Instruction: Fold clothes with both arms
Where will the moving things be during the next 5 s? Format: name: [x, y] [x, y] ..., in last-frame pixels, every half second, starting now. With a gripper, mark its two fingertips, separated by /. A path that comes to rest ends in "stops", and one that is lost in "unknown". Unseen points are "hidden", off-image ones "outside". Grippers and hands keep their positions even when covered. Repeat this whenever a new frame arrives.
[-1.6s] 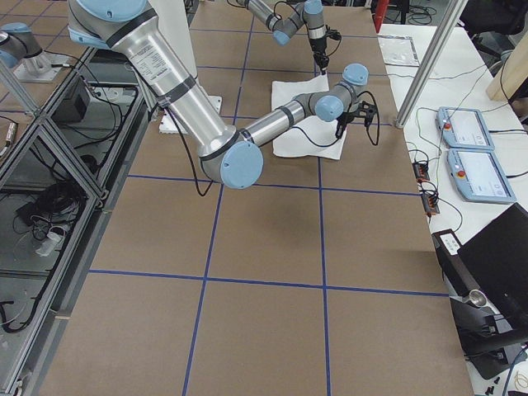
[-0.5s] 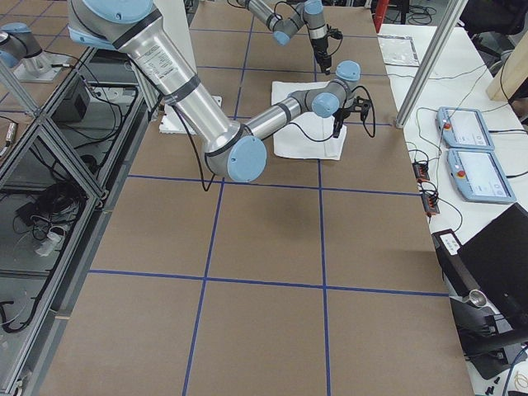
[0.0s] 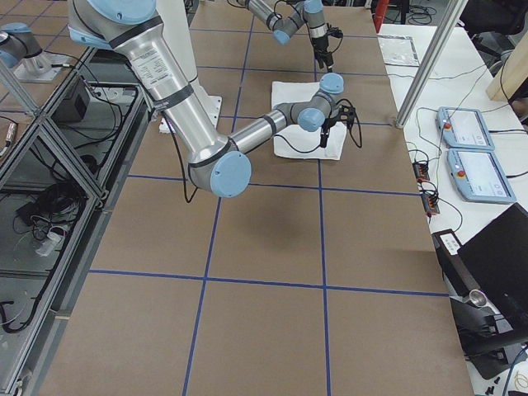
white shirt: [308, 121] [308, 121] [308, 121] [308, 121] [307, 122] [299, 130] [277, 137] [255, 145] [233, 152] stops
robot's left gripper: [322, 69]/[329, 73] [321, 67]/[328, 70] [321, 66]/[329, 69] [321, 66]/[328, 69] [321, 65]/[328, 69] [321, 65]/[328, 68] [322, 64]/[329, 67] [323, 63]/[329, 65] [321, 63]/[327, 66] [292, 82]/[297, 85] [256, 94]/[262, 99]
robot's right gripper: [324, 130]/[322, 147] [292, 139]/[289, 155] [282, 144]/[279, 160] [278, 146]/[275, 159] [276, 153]/[276, 154] [265, 158]/[265, 159] [230, 161]/[230, 162] [187, 153]/[187, 154] [179, 143]/[178, 152] [215, 123]/[212, 142] [239, 111]/[236, 130]

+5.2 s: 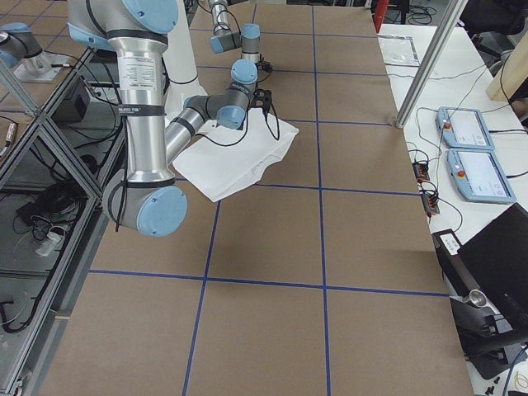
white shirt: [233, 152] [233, 152] [233, 152] [233, 152] [241, 148] [263, 138] [288, 130] [303, 127] stops
robot's left gripper: [246, 99]/[252, 104] [245, 103]/[251, 108] [248, 105]/[253, 109] [250, 108]/[251, 109] [258, 106]/[258, 106] [290, 97]/[290, 98] [324, 95]/[324, 95] [341, 101]/[341, 101] [347, 102]/[348, 103] [349, 90]/[354, 94] [334, 72]/[338, 75]
robot's right gripper: [243, 108]/[240, 128] [244, 107]/[242, 126] [245, 107]/[242, 127] [245, 107]/[242, 127] [246, 108]/[244, 128] [250, 107]/[247, 127] [255, 107]/[252, 127] [257, 107]/[254, 127] [259, 108]/[256, 128] [275, 113]/[272, 132] [298, 117]/[297, 133]

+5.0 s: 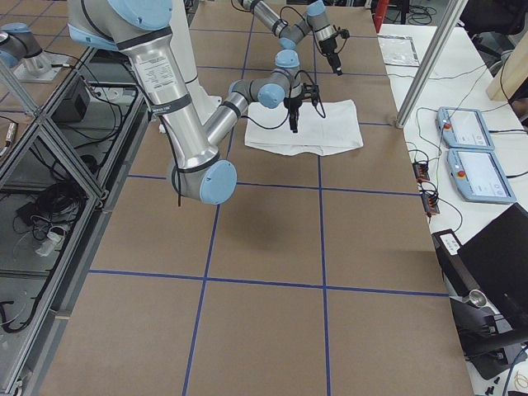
robot's left gripper: [336, 74]/[340, 76] [315, 54]/[318, 55] [309, 46]/[311, 48] [310, 46]/[312, 49] [310, 47]/[312, 49] stops
robot's right gripper: [296, 117]/[295, 132] [324, 125]/[323, 138] [346, 135]/[348, 147] [352, 137]/[354, 149] [352, 139]/[355, 150] [352, 141]/[356, 152] [352, 143]/[356, 154] [355, 147]/[360, 158] [357, 151]/[363, 161] [358, 140]/[364, 151] [348, 135]/[354, 146]

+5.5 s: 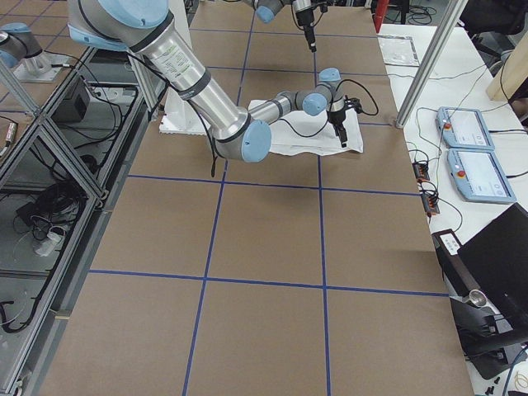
robot's right gripper: [338, 137]/[343, 147] [332, 141]/[337, 152] [329, 142]/[334, 152] [328, 142]/[334, 152] [327, 145]/[332, 155] [325, 154]/[331, 164] [324, 154]/[331, 165] [321, 149]/[328, 160] [307, 143]/[313, 154] [297, 139]/[303, 150] [294, 142]/[300, 153]

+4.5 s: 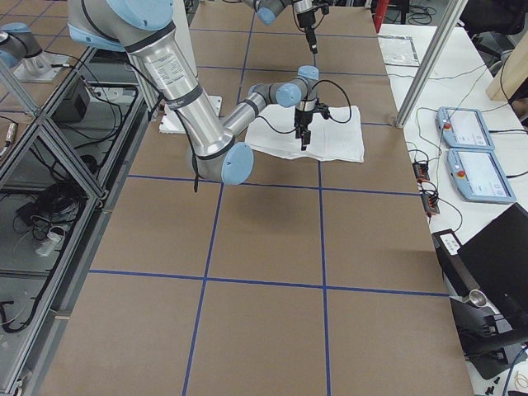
robot's left gripper: [313, 52]/[315, 55] [313, 51]/[315, 54] [313, 52]/[315, 54] [313, 52]/[315, 55] [313, 52]/[315, 55] [313, 52]/[315, 55] [313, 53]/[315, 55] [313, 53]/[315, 56] [314, 54]/[316, 57] [314, 54]/[316, 57] [298, 66]/[301, 68]
robot's right gripper: [297, 139]/[303, 150] [294, 143]/[299, 153] [290, 147]/[296, 158] [281, 151]/[287, 162] [277, 147]/[282, 158] [284, 140]/[289, 152] [281, 144]/[285, 156] [274, 144]/[277, 156] [265, 147]/[268, 159] [260, 146]/[262, 158] [261, 127]/[264, 141]

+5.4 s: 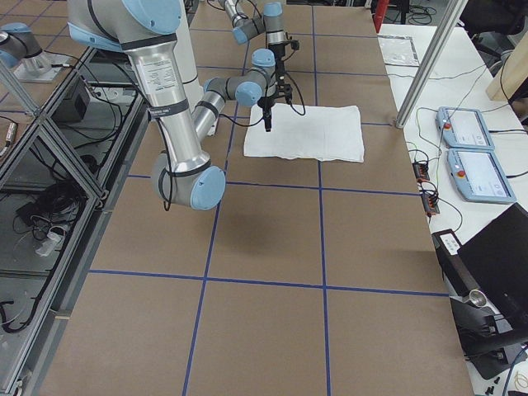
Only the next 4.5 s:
robot's left gripper: [277, 84]/[280, 87] [264, 95]/[267, 99] [260, 101]/[262, 106] [260, 103]/[262, 107] [260, 104]/[262, 108] [258, 105]/[259, 109] [256, 107]/[257, 109] [257, 107]/[257, 108] stops
robot's right gripper: [267, 115]/[269, 131] [272, 111]/[273, 127] [272, 111]/[273, 127] [272, 111]/[273, 127] [273, 111]/[273, 127] [273, 111]/[273, 127] [273, 111]/[274, 127] [273, 111]/[273, 127] [262, 113]/[257, 128] [256, 121]/[245, 133]

